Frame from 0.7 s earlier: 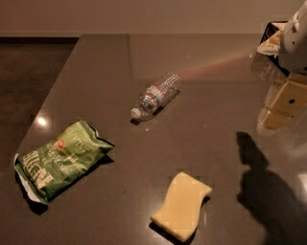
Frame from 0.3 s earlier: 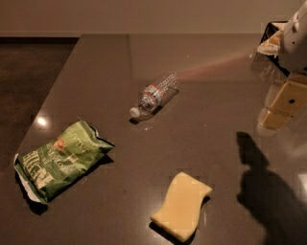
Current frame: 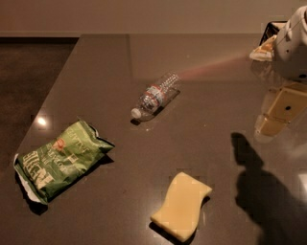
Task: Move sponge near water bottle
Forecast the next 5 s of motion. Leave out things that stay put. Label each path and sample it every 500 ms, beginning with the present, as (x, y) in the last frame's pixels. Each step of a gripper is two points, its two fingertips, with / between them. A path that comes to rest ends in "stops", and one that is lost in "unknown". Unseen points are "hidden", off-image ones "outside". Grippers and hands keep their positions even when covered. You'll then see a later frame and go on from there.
yellow sponge: (181, 207) (181, 207) (181, 207) (181, 207) (181, 207) (181, 207) (180, 210) (178, 204) (175, 179) (192, 133) (205, 105)
robot gripper: (250, 57)/(260, 139) (233, 75)/(256, 156) (210, 96)/(252, 176) (194, 120)/(244, 197) (181, 141)/(236, 216) (176, 154)/(221, 222) (178, 169)/(209, 218) (182, 174)/(201, 205) (180, 155)/(198, 179) (202, 114)/(213, 138) (218, 92)/(225, 112)

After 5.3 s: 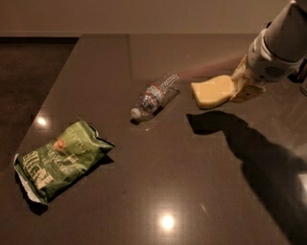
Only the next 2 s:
yellow sponge: (213, 91) (208, 95) (203, 99) (196, 101) (193, 106)
robot gripper: (227, 83)/(231, 100) (222, 88)/(225, 104) (216, 93)/(218, 109) (209, 95)/(211, 112) (207, 97)/(207, 118)

